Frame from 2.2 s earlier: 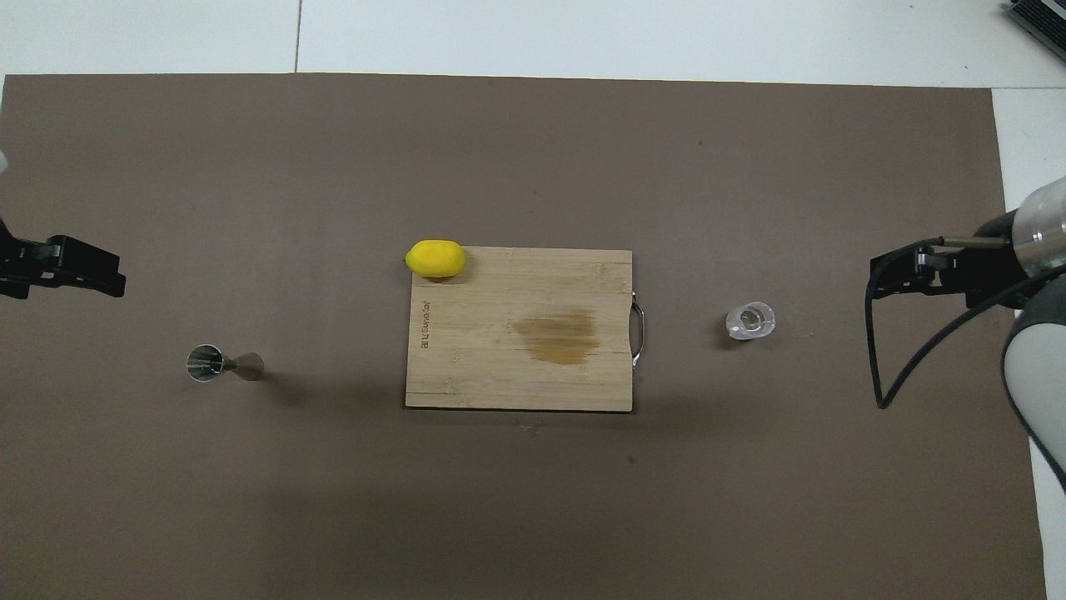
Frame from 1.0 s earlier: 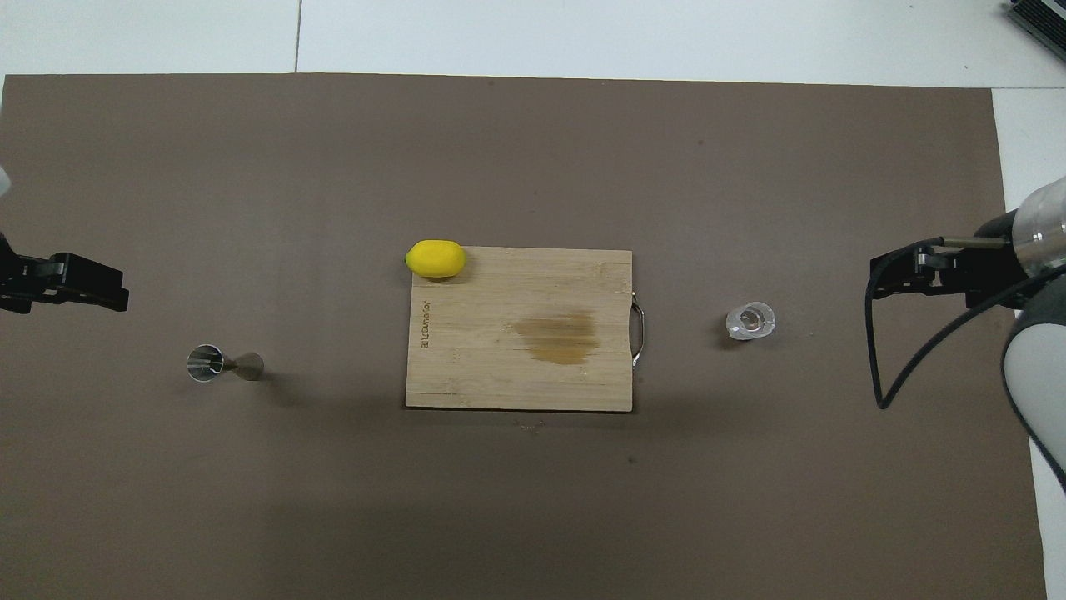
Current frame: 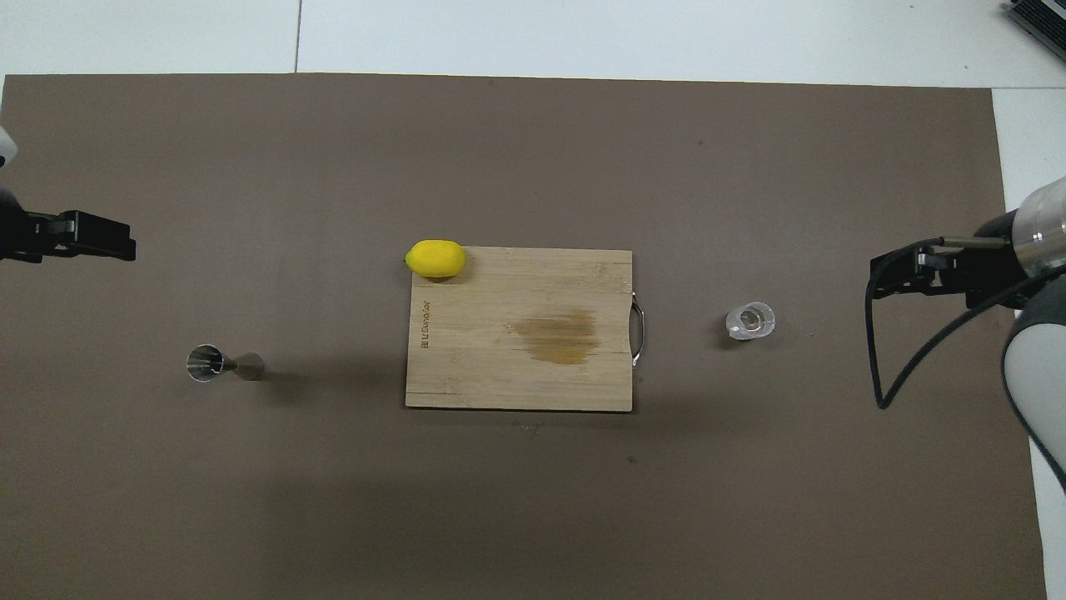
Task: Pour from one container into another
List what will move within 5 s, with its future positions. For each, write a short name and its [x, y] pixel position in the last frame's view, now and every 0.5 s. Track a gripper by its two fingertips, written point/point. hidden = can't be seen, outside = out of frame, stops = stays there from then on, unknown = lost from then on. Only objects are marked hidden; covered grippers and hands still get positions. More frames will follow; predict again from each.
robot's left gripper: [125, 247]/[37, 251] [135, 217]/[50, 221] [146, 254]/[63, 257] [195, 305]/[115, 304] [136, 306]/[97, 302] [79, 333]/[85, 303] [108, 367]/[124, 310] [166, 400]/[175, 334] [191, 420]/[199, 353] [190, 409]/[194, 342] [197, 396]/[197, 331]
robot's right gripper: [968, 297]/[877, 288] [968, 297]/[877, 288] [968, 297]/[877, 288] [968, 297]/[877, 288] [968, 297]/[877, 288] [968, 297]/[877, 288] [968, 297]/[877, 288] [967, 297]/[877, 288] [967, 298]/[877, 287] [954, 298]/[870, 269] [931, 301]/[859, 257]

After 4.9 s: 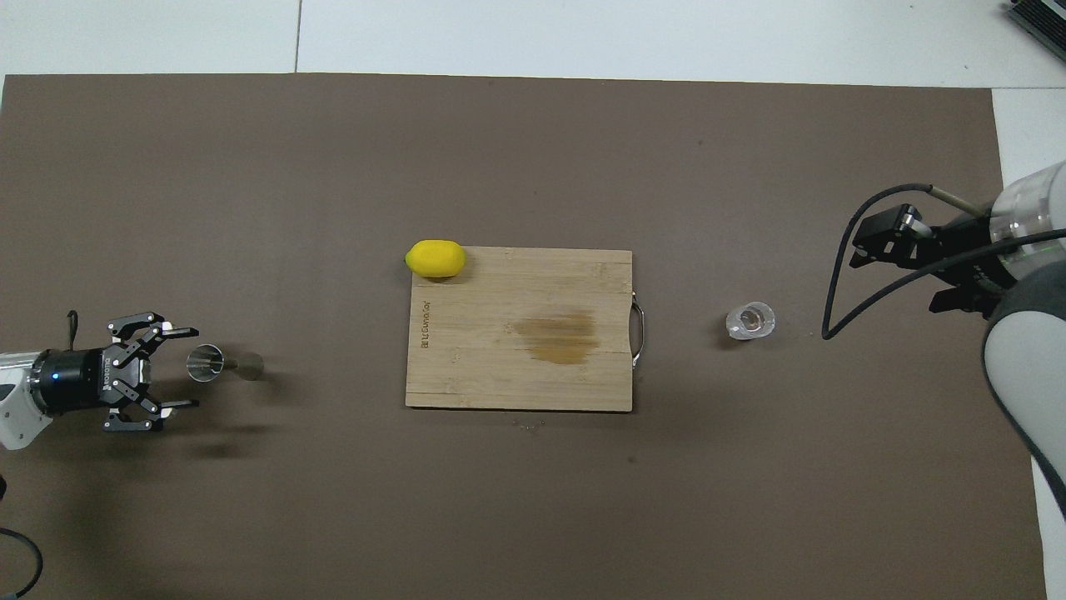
metal jigger: [223, 363] [223, 363] [223, 363] [223, 363] [223, 363] [231, 358] [283, 339] [374, 322] [484, 310] [572, 323] [571, 330]
robot's left gripper: [194, 398]/[194, 333] [211, 393]/[210, 329] [211, 392]/[210, 329] [211, 391]/[210, 330] [218, 377]/[217, 342] [224, 372]/[224, 337] [279, 347]/[283, 311] [377, 336]/[381, 298] [496, 314]/[493, 277] [591, 334]/[580, 297] [588, 338]/[578, 302]
robot's right gripper: [933, 300]/[858, 259] [915, 307]/[856, 253] [879, 314]/[850, 248] [853, 311]/[844, 244] [815, 330]/[822, 271] [776, 338]/[797, 284] [722, 336]/[749, 285] [717, 337]/[746, 287] [719, 335]/[745, 288] [720, 329]/[738, 292] [721, 322]/[733, 298]

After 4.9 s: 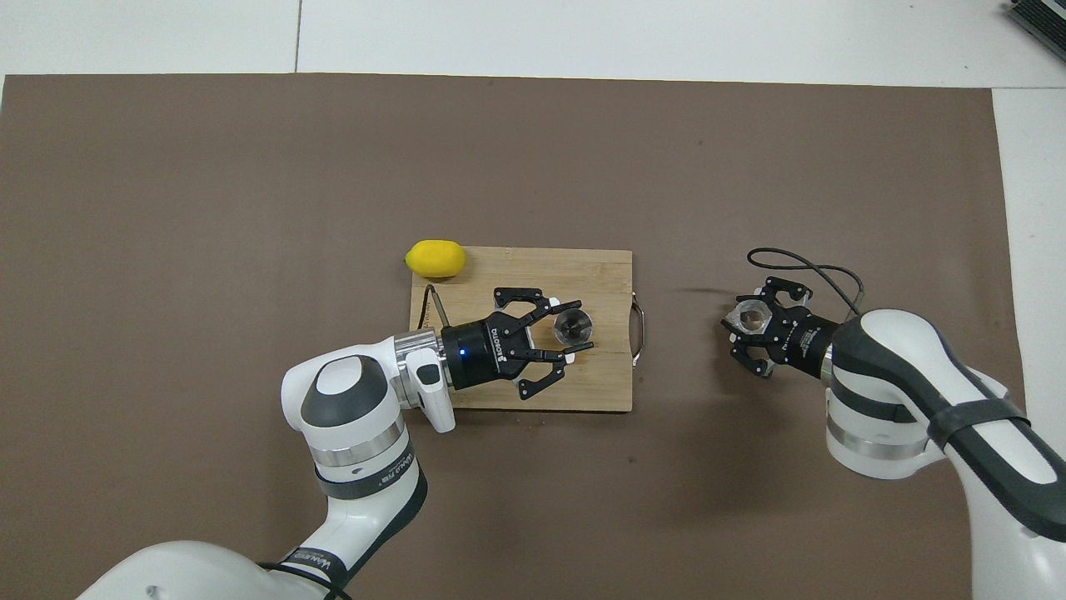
small clear glass: [750, 317] [751, 316] [752, 314] [742, 312] [717, 305] [695, 299] [678, 308] [662, 324] [649, 320] [622, 319] [604, 319]
robot's left gripper: [591, 338]/[580, 302] [584, 346]/[573, 312] [588, 356]/[577, 322] [569, 356]/[548, 300] [512, 355]/[488, 295] [401, 357]/[384, 292] [258, 378]/[255, 310] [116, 372]/[125, 300] [76, 359]/[84, 284] [88, 356]/[71, 301] [48, 353]/[7, 296]
robot's right gripper: [721, 322]/[733, 297] [721, 321]/[733, 298] [724, 319]/[736, 295] [716, 316]/[727, 292] [689, 310]/[699, 285] [669, 303]/[679, 276] [648, 320]/[654, 291] [646, 342]/[644, 312] [637, 336]/[631, 306] [612, 334]/[603, 305] [605, 333]/[594, 305]

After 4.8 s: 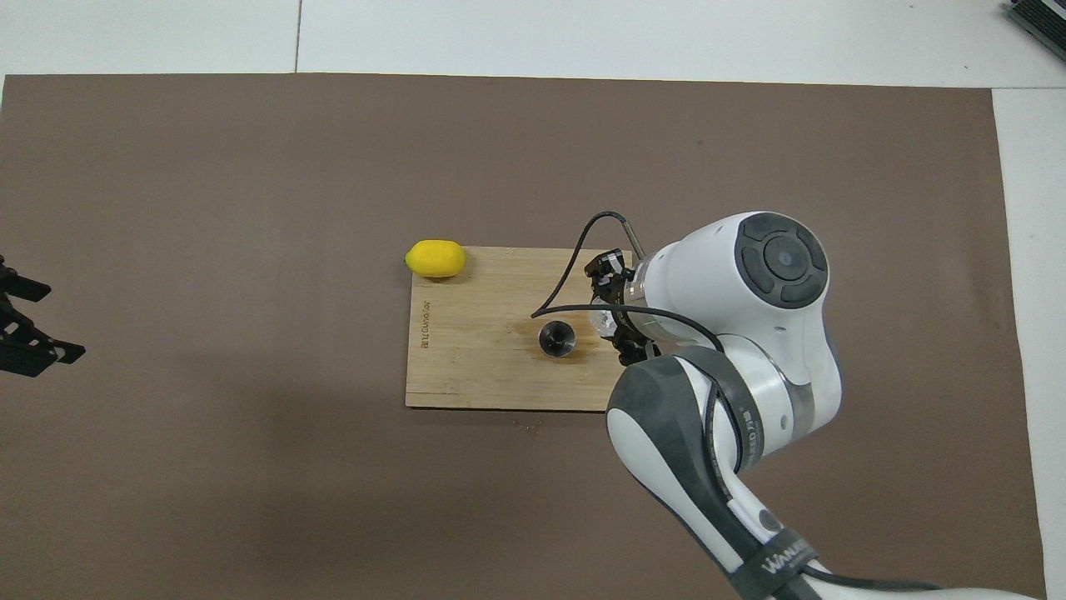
small clear glass: [608, 318] [596, 320] hidden hidden hidden [588, 322] [589, 318] [626, 295] [686, 282] [765, 298] [809, 326]
robot's left gripper: [73, 351]/[40, 295] [41, 338]/outside [82, 306]/[1, 295] [122, 303]/[38, 287] [139, 273]/[55, 265] [139, 271]/[53, 274] [137, 271]/[49, 278] [134, 271]/[47, 280] [135, 272]/[46, 280] stops
robot's right gripper: [607, 332]/[595, 304] [601, 336]/[589, 309] [593, 342]/[577, 315] [593, 338]/[577, 312] [593, 338]/[578, 311] [588, 338]/[574, 310] [584, 334]/[573, 305] [603, 317]/[596, 286] [664, 299]/[660, 270] [745, 318]/[741, 290] [787, 345]/[782, 319]

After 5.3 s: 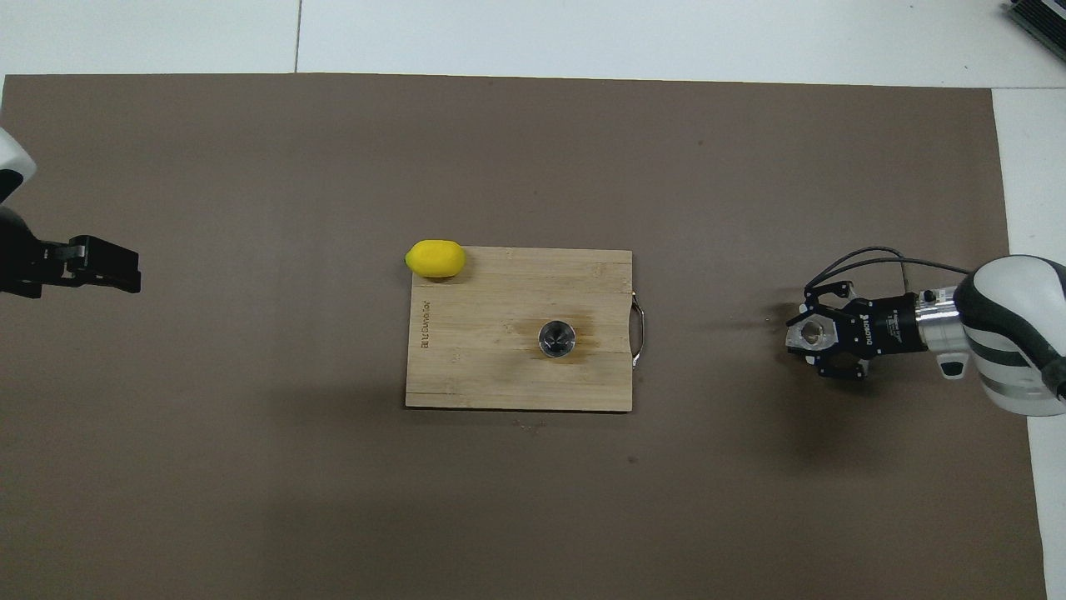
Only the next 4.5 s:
robot's right gripper: [786, 349]/[781, 324] [795, 361]/[785, 307] [812, 351]/[805, 290] [829, 366]/[792, 313] [842, 335]/[777, 307] [920, 277]/[839, 259] [944, 260]/[859, 242] [950, 261]/[864, 243] [966, 269]/[878, 251] [960, 280]/[871, 269]

